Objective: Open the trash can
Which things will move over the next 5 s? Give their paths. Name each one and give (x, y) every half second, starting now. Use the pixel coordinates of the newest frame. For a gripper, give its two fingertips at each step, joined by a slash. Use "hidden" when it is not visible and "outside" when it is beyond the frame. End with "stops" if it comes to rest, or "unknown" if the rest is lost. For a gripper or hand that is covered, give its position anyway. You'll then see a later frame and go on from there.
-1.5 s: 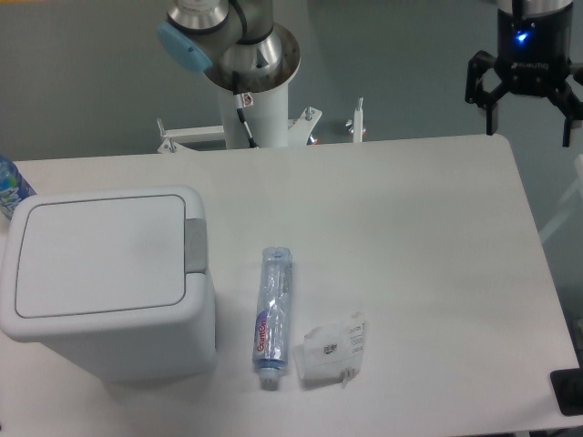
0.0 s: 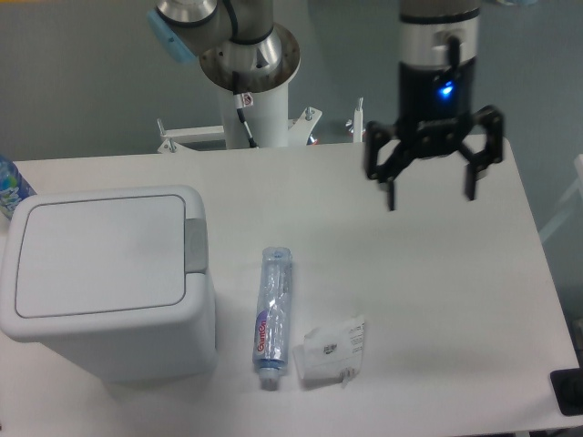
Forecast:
white trash can lid: (102, 256) (102, 256) (102, 256) (102, 256) (102, 256) (102, 256) (102, 256) (102, 256) (102, 256) (54, 242) (16, 231)
gripper: (473, 193)/(400, 204) (367, 231)/(301, 232) (311, 251)/(245, 247) (289, 257)/(223, 252) (280, 259)/(213, 253) (271, 261)/(204, 254) (266, 262)/(200, 255) (266, 265)/(201, 258) (266, 265)/(201, 258) (267, 266)/(201, 259) (270, 262)/(201, 253)

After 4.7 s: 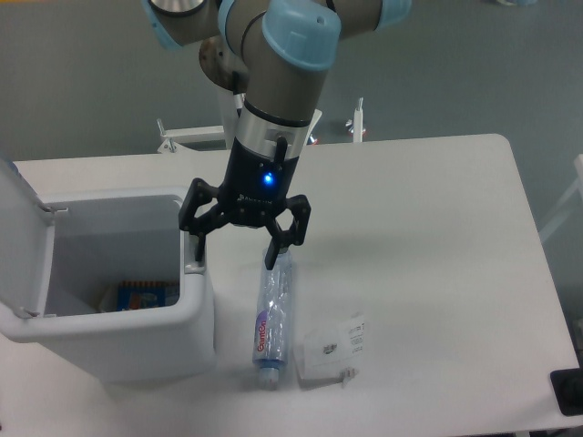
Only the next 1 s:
gripper: (267, 266)/(201, 259) (306, 253)/(232, 247) (420, 221)/(341, 222)

